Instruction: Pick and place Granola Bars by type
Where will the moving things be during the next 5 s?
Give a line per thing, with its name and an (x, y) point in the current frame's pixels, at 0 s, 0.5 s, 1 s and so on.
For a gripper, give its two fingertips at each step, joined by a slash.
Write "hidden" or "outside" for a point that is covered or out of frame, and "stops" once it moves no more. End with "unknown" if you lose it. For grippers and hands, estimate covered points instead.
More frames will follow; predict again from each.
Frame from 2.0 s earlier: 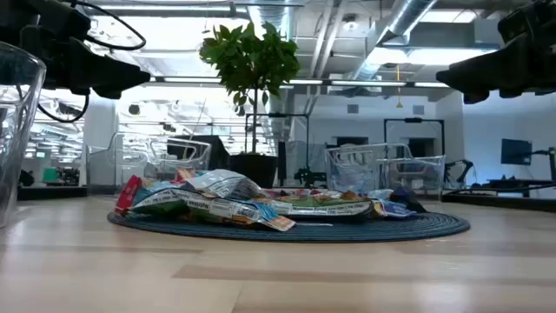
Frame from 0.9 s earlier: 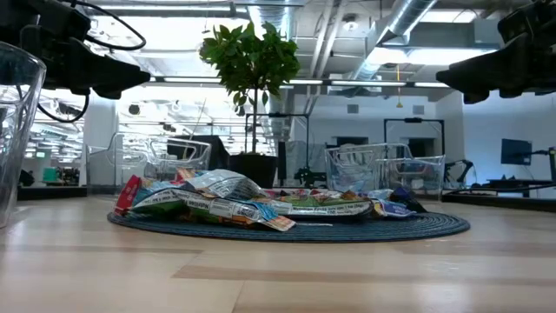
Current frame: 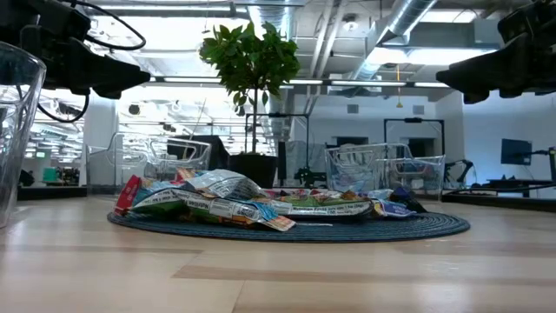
robot's left gripper: (149, 78)/(139, 73) (149, 77)/(139, 69) (149, 81)/(140, 69) (137, 14)/outside outside outside (158, 34)/(137, 36) (164, 42)/(148, 45) (166, 37)/(150, 39) stops
robot's right gripper: (448, 71)/(436, 78) (448, 71)/(436, 78) (447, 67)/(435, 77) (462, 7)/(446, 22) outside/(423, 14) (362, 16)/(357, 22) (333, 98)/(340, 99) (357, 123)/(371, 123) (380, 144)/(396, 141) (384, 160)/(409, 157) (377, 181)/(401, 181)

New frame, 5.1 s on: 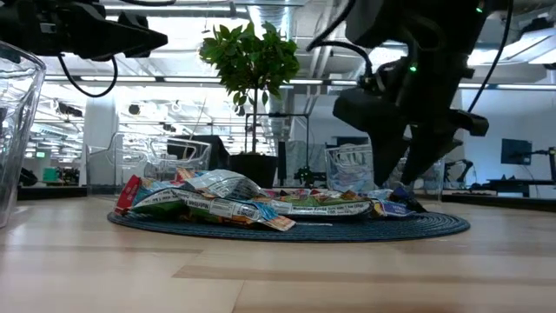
dark blue granola bar: (393, 199) (395, 200) (397, 200) (396, 200) (396, 200) (396, 199) (394, 194) (336, 146) (235, 64) (147, 16) (57, 23)
robot's left gripper: (167, 37)/(150, 36) (167, 39)/(150, 35) (166, 40)/(150, 36) (166, 40)/(150, 36) (166, 40)/(150, 36) (166, 40)/(150, 36) (166, 42)/(150, 38) (175, 54)/(166, 53) (162, 64)/(167, 64) (142, 69)/(151, 70) (141, 70)/(150, 71)
robot's right gripper: (380, 185)/(404, 184) (381, 197)/(404, 196) (381, 197)/(400, 197) (379, 197)/(398, 197) (380, 198)/(400, 198) (381, 199)/(400, 198) (385, 197)/(393, 196) (351, 149)/(352, 149) (229, 42)/(230, 42) (140, 1)/(141, 2) outside

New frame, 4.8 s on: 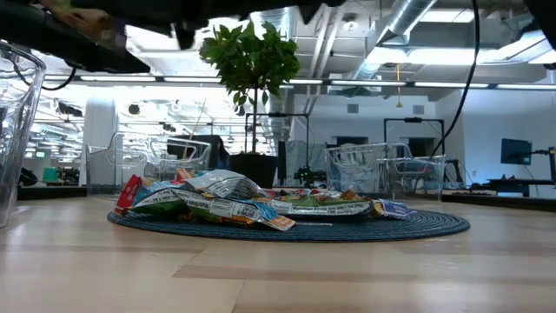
dark blue granola bar: (80, 17) (22, 31) hidden hidden hidden hidden hidden hidden hidden hidden hidden
robot's left gripper: (142, 70)/(150, 71) (141, 70)/(150, 71) (141, 70)/(150, 71) (152, 72)/(157, 73) (162, 66)/(157, 64) (166, 71)/(155, 70) (172, 64)/(162, 62) (172, 56)/(158, 55) (210, 103)/(191, 107) (194, 167)/(168, 171) (180, 174)/(151, 177)
robot's right gripper: outside outside outside (41, 11)/(61, 39) (236, 90)/(241, 90) (319, 93)/(323, 83) (309, 38)/(310, 36) (343, 39)/(344, 46) (362, 38)/(358, 44) (367, 43)/(362, 48) (367, 42)/(362, 48)

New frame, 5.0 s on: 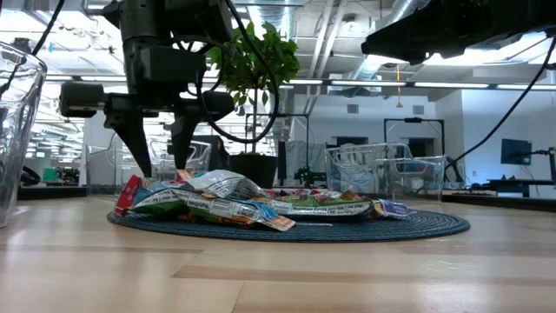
red and blue granola bar: (149, 193) (149, 193) (156, 190) (170, 187) (205, 130) (199, 97) (169, 117) (146, 137) (150, 155) (154, 174) (156, 185)
white and green granola bar: (318, 208) (318, 208) (298, 207) stops
round dark blue placemat: (288, 223) (288, 223) (270, 219) stops
green granola bar: (181, 204) (181, 204) (166, 203) stops
orange and blue granola bar: (250, 213) (250, 213) (229, 211) (222, 211) stops
silver granola bar: (222, 184) (222, 184) (210, 185) (215, 187) (218, 189) stops
purple and yellow granola bar: (382, 208) (382, 208) (362, 207) (355, 207) stops
green and orange granola bar: (330, 199) (330, 199) (311, 199) stops
robot's left gripper: (180, 174)/(151, 177) (183, 172)/(155, 175) (177, 207)/(151, 211) (187, 196)/(170, 199) (200, 143)/(190, 143) (195, 103)/(189, 105) (154, 126)/(151, 128) (153, 136)/(146, 139) (157, 118)/(151, 122) (169, 29)/(167, 24) outside
robot's right gripper: (367, 42)/(362, 48) (368, 42)/(362, 48) (368, 42)/(362, 48) (368, 43)/(362, 49) (368, 44)/(363, 50) (369, 48)/(363, 53) (368, 49)/(363, 54) (359, 60)/(356, 66) (329, 66)/(324, 73) (283, 140)/(284, 143) (278, 151)/(282, 155)

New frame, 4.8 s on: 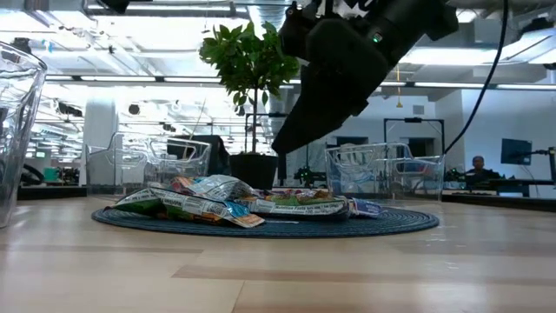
white and green granola bar: (294, 207) (302, 209) (309, 210) (332, 183) (358, 148) (384, 114) (383, 166) (382, 197) stops
green granola bar: (160, 203) (164, 203) (169, 203) stops
orange and blue granola bar: (222, 211) (228, 211) (233, 211) stops
silver granola bar: (218, 189) (222, 189) (227, 190) (232, 192) (238, 194) (243, 196) stops
purple and yellow granola bar: (355, 207) (361, 207) (366, 207) (368, 207) stops
green and orange granola bar: (306, 199) (310, 199) (314, 200) (316, 200) stops
robot's left gripper: outside outside outside (144, 2)/outside (143, 4)/outside (142, 10)/(125, 0) (144, 13)/(128, 4) (143, 28)/(127, 21) (175, 78)/(160, 80) (221, 123)/(214, 124) (244, 171)/(240, 174)
robot's right gripper: (277, 149)/(280, 151) (282, 187)/(287, 187) (295, 209)/(297, 206) (296, 195)/(297, 194) (338, 112)/(339, 111) (378, 121)/(381, 119) (378, 156)/(383, 151) (363, 133)/(377, 123) (331, 83)/(343, 79) (320, 80)/(330, 73) (324, 83)/(334, 76)

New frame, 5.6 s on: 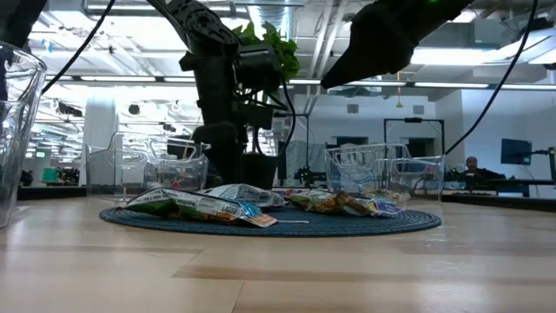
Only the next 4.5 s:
red and blue granola bar: hidden hidden hidden hidden (207, 194) (211, 190) (214, 163) (216, 122) (177, 108) (165, 166)
robot's left gripper: (236, 188)/(234, 190) (218, 178)/(214, 177) (223, 182)/(220, 181) (222, 184)/(219, 183) (223, 198)/(220, 198) (228, 195)/(227, 195) (230, 191)/(229, 191) (237, 132)/(237, 131) (180, 104)/(180, 105) (163, 129)/(162, 130)

